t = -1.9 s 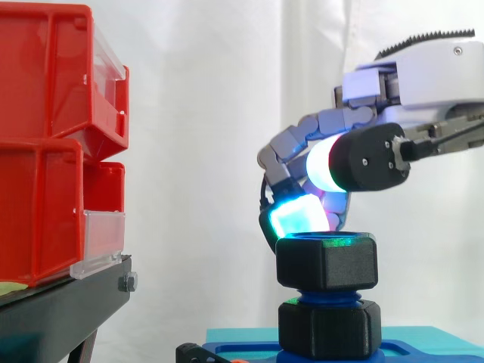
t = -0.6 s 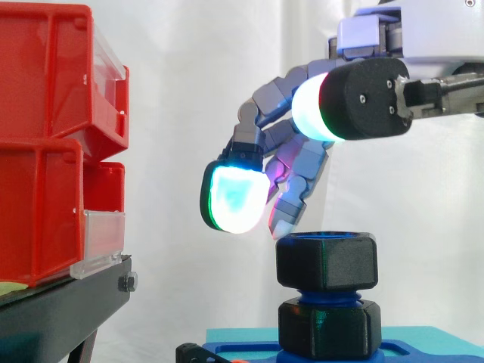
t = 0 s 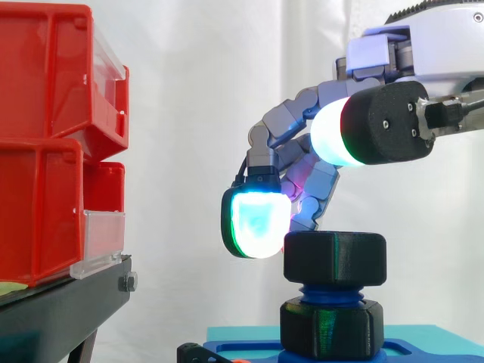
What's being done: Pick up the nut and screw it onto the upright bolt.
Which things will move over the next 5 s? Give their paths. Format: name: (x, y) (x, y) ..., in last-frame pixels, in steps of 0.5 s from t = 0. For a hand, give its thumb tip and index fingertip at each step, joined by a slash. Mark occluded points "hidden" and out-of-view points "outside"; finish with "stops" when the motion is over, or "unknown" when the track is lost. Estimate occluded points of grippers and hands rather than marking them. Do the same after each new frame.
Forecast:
robot hand with glowing fingertips: (315, 135)/(259, 253) (324, 160)/(287, 257) (321, 106)/(287, 215) (318, 51)/(287, 173) (295, 42)/(239, 173) (289, 60)/(220, 203) (309, 95)/(228, 230) (323, 126)/(243, 251) (328, 144)/(255, 258) (325, 147)/(259, 255) (318, 141)/(257, 246)

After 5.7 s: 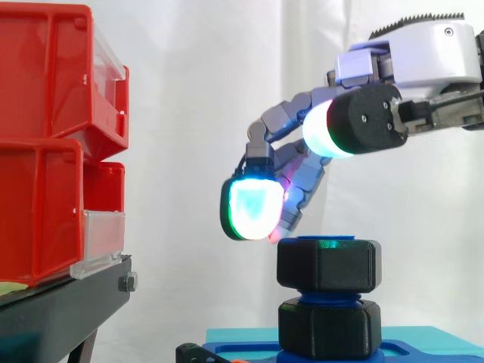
robot hand with glowing fingertips: (308, 132)/(254, 235) (301, 109)/(218, 223) (297, 152)/(213, 261) (303, 163)/(236, 271) (315, 189)/(263, 286) (326, 211)/(284, 300) (333, 212)/(299, 304) (312, 156)/(251, 254) (300, 129)/(222, 234) (307, 126)/(232, 237) (318, 155)/(259, 259)

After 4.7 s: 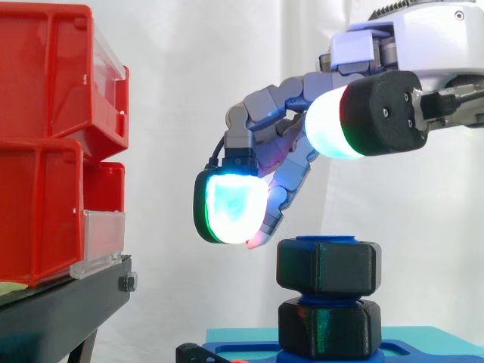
robot hand with glowing fingertips: (310, 126)/(236, 239) (322, 169)/(267, 269) (327, 188)/(275, 283) (329, 195)/(300, 287) (312, 138)/(282, 234) (302, 124)/(229, 225) (302, 122)/(202, 225) (317, 143)/(214, 248) (332, 168)/(235, 273) (331, 180)/(258, 280) (326, 188)/(264, 278)

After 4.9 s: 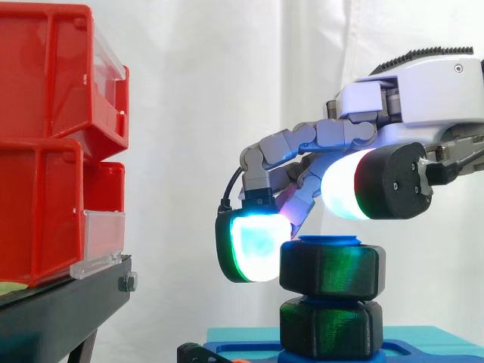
robot hand with glowing fingertips: (326, 187)/(260, 277) (328, 190)/(281, 283) (323, 173)/(287, 266) (304, 110)/(241, 208) (301, 90)/(201, 197) (315, 117)/(206, 226) (327, 133)/(218, 244) (344, 156)/(235, 265) (351, 175)/(255, 275) (350, 185)/(276, 277) (348, 190)/(299, 279)

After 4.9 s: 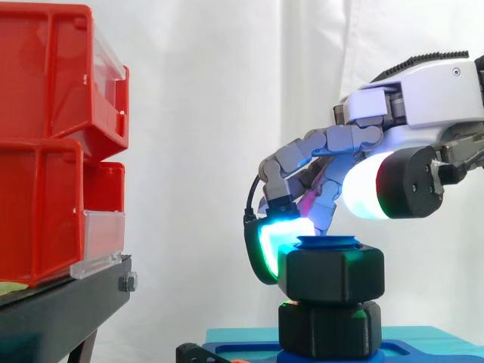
robot hand with glowing fingertips: (347, 188)/(293, 278) (352, 197)/(321, 283) (347, 164)/(283, 256) (344, 138)/(248, 238) (345, 144)/(230, 250) (348, 155)/(229, 253) (358, 175)/(248, 270) (355, 186)/(273, 276) (349, 164)/(296, 262) (342, 129)/(271, 233) (334, 94)/(234, 202)

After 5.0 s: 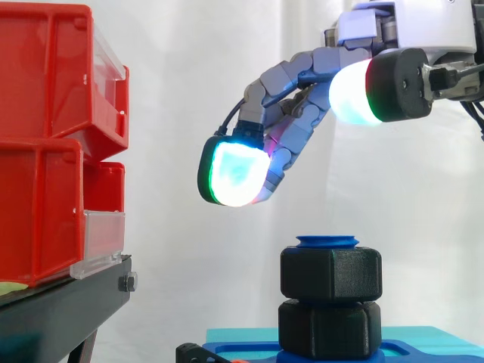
robot hand with glowing fingertips: (334, 94)/(234, 202) (339, 116)/(234, 223) (352, 150)/(246, 255) (354, 161)/(260, 261) (356, 172)/(274, 267) (353, 169)/(283, 261) (342, 143)/(282, 239) (335, 120)/(275, 222) (338, 117)/(240, 227) (336, 134)/(226, 238) (343, 152)/(242, 255)

